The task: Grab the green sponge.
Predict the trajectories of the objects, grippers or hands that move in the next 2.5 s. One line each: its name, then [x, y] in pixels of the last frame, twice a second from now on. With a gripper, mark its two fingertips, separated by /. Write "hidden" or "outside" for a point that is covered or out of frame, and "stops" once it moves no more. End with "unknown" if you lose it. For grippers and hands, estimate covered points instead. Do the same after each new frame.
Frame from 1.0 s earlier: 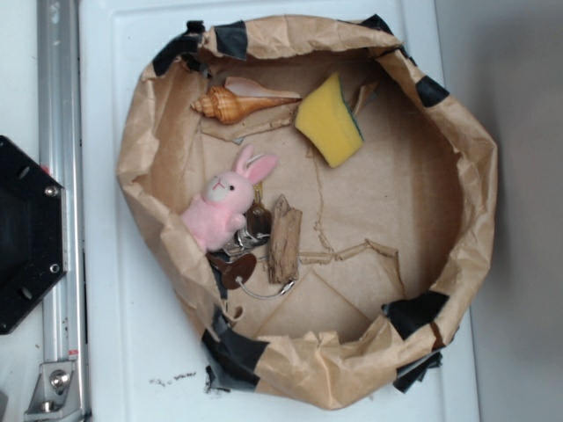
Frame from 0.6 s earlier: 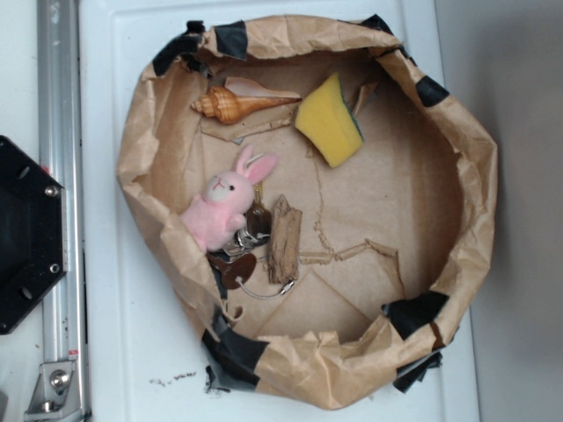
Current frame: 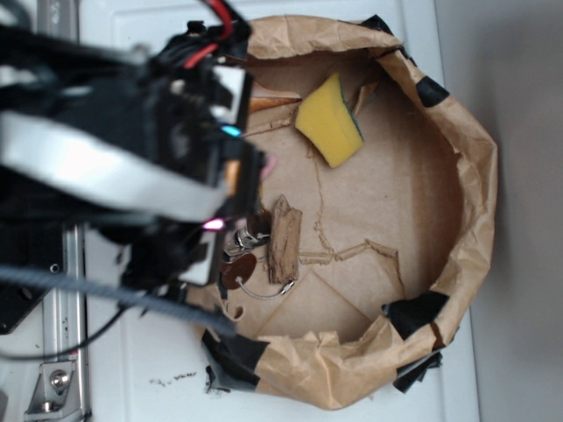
robot's right gripper: [228, 101]/[217, 217] [320, 75]/[298, 165] [350, 62]/[327, 141] [364, 60]/[341, 135] [364, 70]/[346, 124] [362, 77]/[344, 129]

